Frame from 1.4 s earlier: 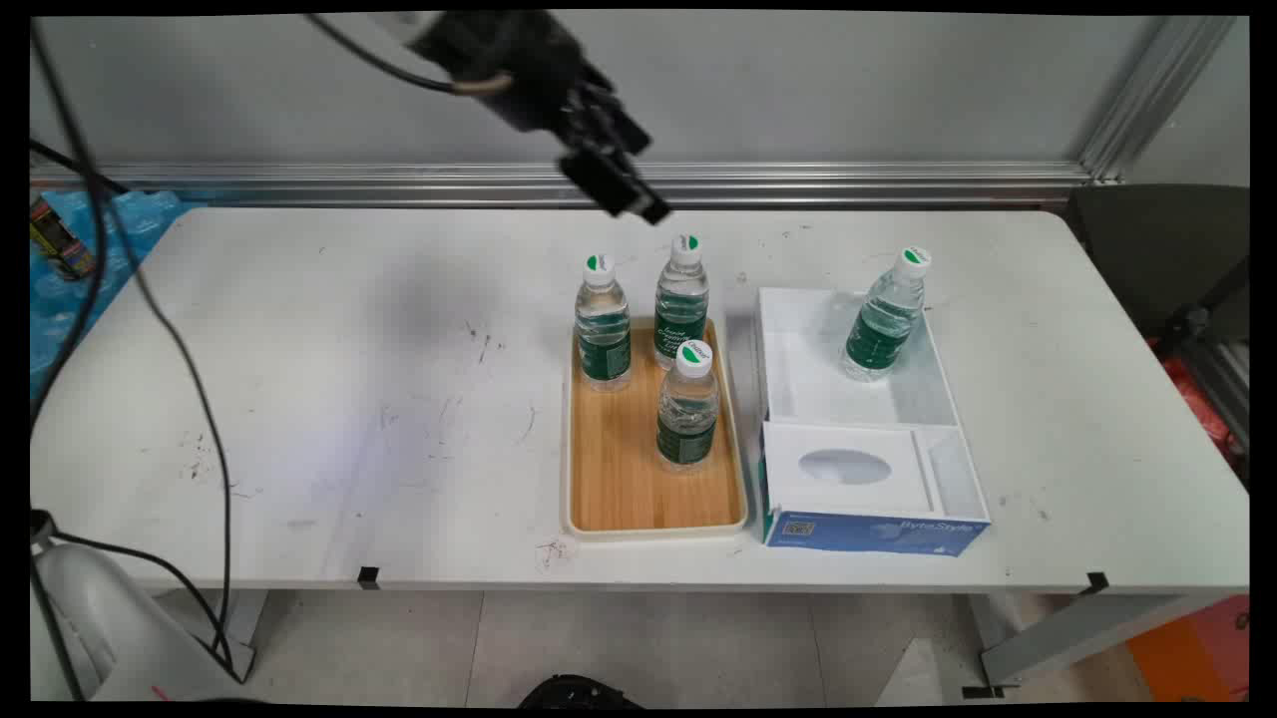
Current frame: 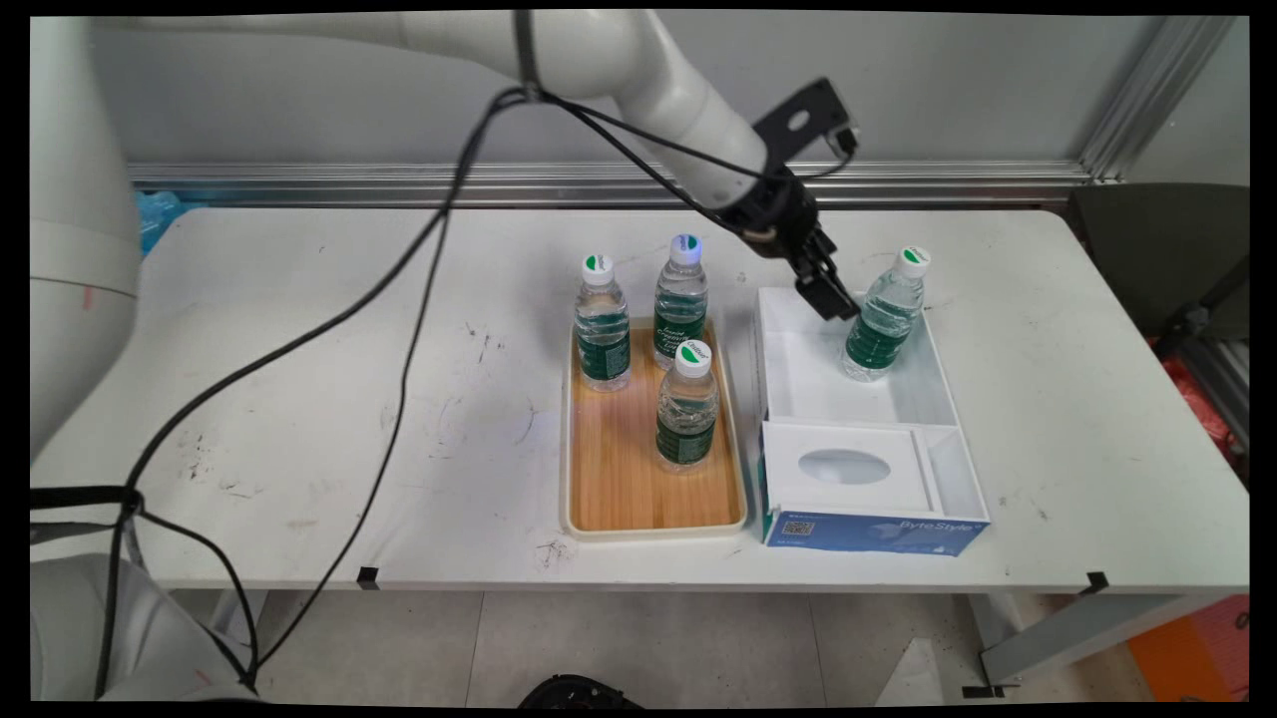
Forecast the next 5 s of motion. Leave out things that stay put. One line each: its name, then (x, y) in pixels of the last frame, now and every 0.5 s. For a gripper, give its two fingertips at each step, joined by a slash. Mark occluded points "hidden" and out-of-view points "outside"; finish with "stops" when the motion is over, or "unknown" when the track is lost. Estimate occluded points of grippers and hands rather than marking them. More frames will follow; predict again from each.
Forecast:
water bottle with green label: (884, 317) (884, 317) (885, 316) (888, 311) (891, 291) (894, 252) (873, 207) (782, 183) (674, 205) (568, 247) (566, 301)
gripper: (852, 315)/(836, 261) (878, 333)/(864, 279) (898, 342)/(886, 296) (906, 339)/(896, 306) (909, 319)/(899, 288) (913, 283)/(903, 248) (890, 244)/(883, 206) (796, 222)/(793, 182) (687, 247)/(688, 202) (580, 290)/(585, 241) (578, 343)/(583, 294)

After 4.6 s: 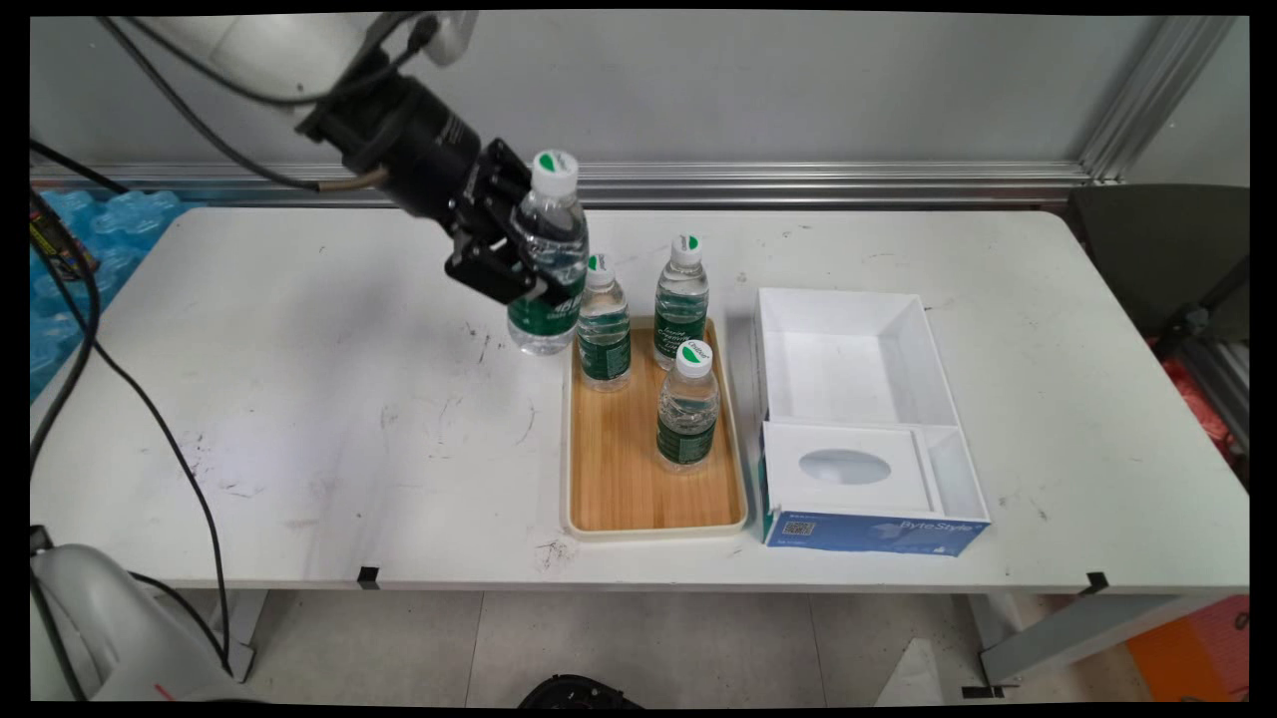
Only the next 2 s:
water bottle with green label: (547, 255) (571, 313) (597, 371) (613, 396) (615, 409)
gripper: (559, 299)/(565, 249) (582, 354)/(587, 305) (607, 407)/(611, 361) (620, 432)/(625, 385) (620, 449)/(626, 387)

